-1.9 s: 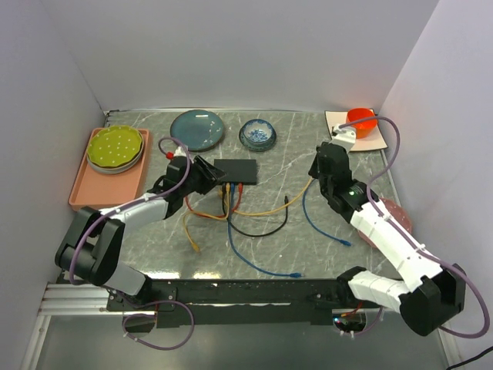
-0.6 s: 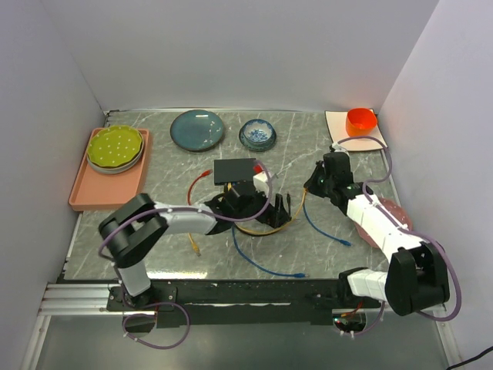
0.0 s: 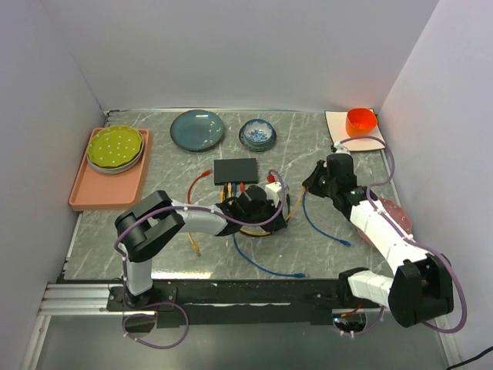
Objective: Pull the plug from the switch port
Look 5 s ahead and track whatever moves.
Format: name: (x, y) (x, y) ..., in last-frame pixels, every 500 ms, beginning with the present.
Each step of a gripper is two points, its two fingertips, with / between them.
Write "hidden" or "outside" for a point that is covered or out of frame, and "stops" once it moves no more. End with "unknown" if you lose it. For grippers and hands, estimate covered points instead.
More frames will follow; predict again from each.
black network switch: (235, 171) (235, 171) (235, 171) (238, 171) (243, 170) stops
yellow ethernet cable: (260, 230) (260, 214) (260, 199) (268, 197) (281, 197) (282, 203) (280, 207) (269, 193) hidden (331, 163) hidden
yellow ethernet cable: (206, 217) (206, 217) (206, 217) (213, 213) (242, 213) (253, 215) (250, 219) (246, 222) (238, 224) (234, 223) (230, 219)
red ethernet cable: (211, 204) (212, 204) (213, 204) (219, 205) (237, 209) (243, 210) stops
blue ethernet cable: (249, 251) (249, 251) (249, 251) (256, 249) (286, 236) (297, 231) (297, 231) (295, 231) (293, 231) stops
black ethernet cable: (257, 224) (257, 224) (257, 224) (262, 221) (277, 211) (282, 209) stops
blue ethernet cable: (313, 206) (313, 206) (313, 206) (313, 206) (324, 203) (328, 201) stops
robot's left gripper: (285, 225)/(287, 226) (271, 179)/(272, 179) (279, 178)/(279, 178) (271, 178)/(276, 173) (241, 174)/(253, 169) (255, 197)/(266, 192) (264, 219)/(272, 217) (255, 224)/(263, 222) (240, 225)/(247, 223) (232, 223)/(239, 220) (228, 219)/(238, 215)
robot's right gripper: (305, 184)/(306, 184) (297, 175)/(306, 178) (262, 195)/(270, 195) (261, 198)/(261, 198) (296, 180)/(296, 180) (288, 198)/(288, 198) (290, 202)/(290, 202) (294, 185)/(294, 185) (297, 193)/(297, 193) (328, 167)/(328, 167) (343, 181)/(343, 181)

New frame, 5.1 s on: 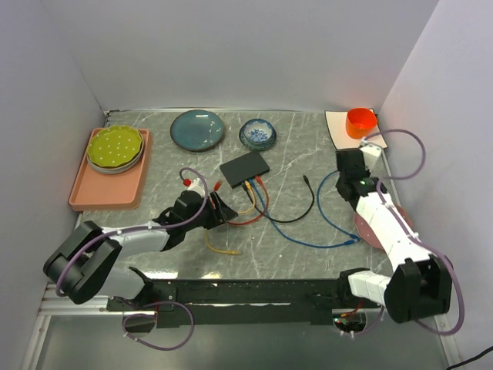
yellow ethernet cable: (229, 218) (228, 218) (237, 215) (237, 215) (226, 220) (215, 221) stops
red ethernet cable: (243, 210) (243, 210) (243, 210) (243, 210) (222, 204) (216, 204) stops
blue ethernet cable: (290, 231) (290, 231) (290, 231) (290, 231) (274, 235) (264, 238) stops
black ethernet cable: (282, 212) (282, 212) (282, 212) (282, 212) (266, 217) (261, 222) stops
robot's left gripper: (226, 218)/(236, 213) (223, 218)/(235, 213) (215, 211)/(228, 205) (210, 211)/(222, 204) (206, 212)/(218, 204) (207, 177)/(218, 169) (223, 164)/(228, 159) (226, 162)/(232, 157) (231, 165)/(236, 160) stops
robot's right gripper: (350, 184)/(352, 185) (324, 175)/(336, 182) (269, 189)/(276, 190) (267, 194)/(268, 194) (251, 202)/(251, 202) (254, 197)/(259, 198) (243, 191)/(248, 194) (243, 186)/(249, 190) (244, 183)/(250, 186) (244, 182)/(248, 184) (243, 179)/(246, 183)

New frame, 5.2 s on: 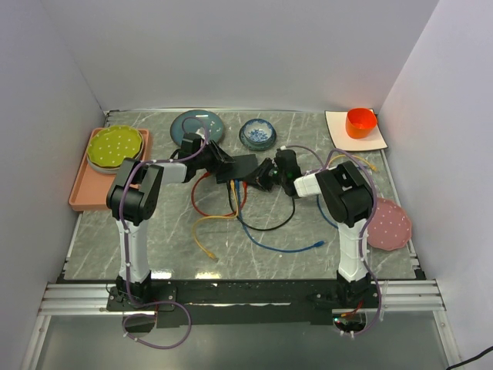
red ethernet cable: (215, 201) (215, 201) (216, 201) (216, 207) (225, 215) (244, 217) (246, 218) (246, 217) (246, 220) (252, 226) (271, 217)
robot's left gripper: (232, 166)/(236, 162) (232, 166)/(236, 162) (239, 177)/(243, 171) (242, 181)/(246, 175) (239, 178)/(244, 172) (229, 165)/(234, 158) (226, 180)/(232, 173) (224, 190)/(231, 183) (219, 196)/(226, 189) stops
robot's right gripper: (244, 179)/(246, 181) (244, 179)/(245, 181) (245, 180)/(246, 181) (247, 184)/(247, 184) (251, 199)/(252, 200) (284, 184)/(285, 184) (284, 191)/(292, 192) (264, 214)/(273, 213) (266, 217)/(271, 216) (278, 214)/(278, 214) (299, 184)/(299, 184)

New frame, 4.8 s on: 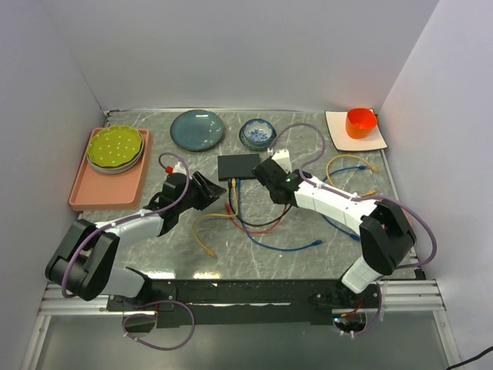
black network switch: (240, 166) (240, 166) (240, 166) (240, 166) (240, 166) (240, 166) (240, 166) (240, 166) (240, 166) (240, 169) (239, 180)
yellow ethernet cable: (214, 216) (214, 216) (214, 216) (214, 216) (214, 216) (214, 216) (214, 216) (214, 216) (214, 216) (215, 217) (218, 229)
red ethernet cable: (261, 220) (283, 213) (307, 193) (311, 186) (310, 193) (310, 193) (310, 193) (310, 193) (310, 193) (309, 193) (307, 197)
blue ethernet cable: (262, 235) (262, 235) (262, 235) (262, 235) (262, 235) (262, 235) (262, 235) (262, 235) (262, 235) (264, 237) (269, 247)
black ethernet cable: (260, 215) (261, 217) (261, 217) (261, 217) (261, 217) (261, 217) (261, 217) (261, 217) (261, 217) (262, 219) (264, 228)
robot's left gripper: (218, 196)/(225, 190) (218, 197)/(225, 190) (219, 197)/(226, 191) (219, 197)/(226, 191) (217, 199)/(224, 192) (214, 183)/(223, 174) (214, 169)/(223, 160) (205, 171)/(212, 162) (214, 174)/(218, 168) (218, 176)/(220, 173) (218, 193)/(219, 191)
robot's right gripper: (288, 194)/(288, 194) (309, 179)/(309, 179) (323, 174)/(323, 174) (342, 176)/(342, 176) (322, 178)/(332, 186) (272, 182)/(280, 184) (258, 183)/(265, 185) (268, 167)/(269, 168) (266, 170)/(266, 171) (262, 173)/(262, 173) (263, 190)/(263, 190)

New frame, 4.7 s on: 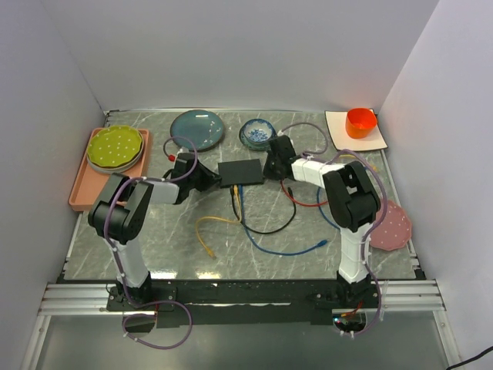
black network switch: (240, 173) (239, 186) (237, 194) stops
yellow ethernet cable: (216, 220) (219, 236) (220, 247) stops
blue ethernet cable: (267, 240) (271, 251) (274, 257) (274, 257) (274, 257) (274, 257) (275, 257) stops
black ethernet cable: (263, 221) (264, 233) (265, 240) stops
robot's left gripper: (219, 180)/(221, 178) (215, 201)/(217, 200) (212, 182)/(216, 179) (227, 196)/(229, 195) (226, 199)/(227, 197) (226, 199)/(227, 197) (226, 198)/(228, 197) (227, 198)/(228, 197) (228, 199)/(229, 198) (231, 201)/(233, 199) (239, 207)/(241, 205)
robot's right gripper: (263, 177)/(263, 177) (262, 196)/(262, 196) (258, 187)/(263, 188) (241, 211)/(248, 212) (236, 213)/(243, 215) (235, 208)/(241, 211) (239, 208)/(242, 211) (239, 207)/(241, 210) (240, 208)/(240, 209) stops

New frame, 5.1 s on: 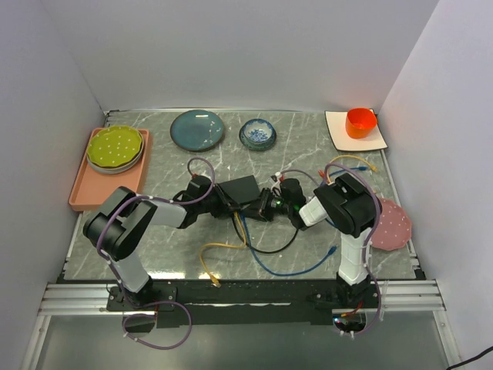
red ethernet cable: (306, 203) (306, 203) (306, 203) (306, 203) (306, 203) (306, 203) (303, 199) (299, 194) stops
blue ethernet cable: (278, 261) (286, 261) (290, 254) (292, 254) (295, 252) (301, 218) (288, 181) (268, 155) (296, 157) (320, 182) (325, 194)
robot's left gripper: (238, 208)/(240, 206) (234, 196)/(237, 193) (229, 197)/(234, 193) (229, 210)/(235, 206) (230, 211)/(236, 207) (231, 211)/(237, 207) (233, 211)/(238, 207) (232, 213)/(237, 209) (232, 214)/(237, 211) (231, 215)/(236, 211) (226, 213)/(232, 209)
robot's right gripper: (242, 213)/(242, 214) (255, 203)/(256, 203) (269, 196)/(277, 198) (263, 235)/(272, 233) (271, 231)/(271, 231) (297, 175)/(297, 175) (281, 162)/(281, 162) (263, 144)/(263, 144) (299, 140)/(299, 140) (343, 162)/(345, 164) (297, 157)/(309, 165)

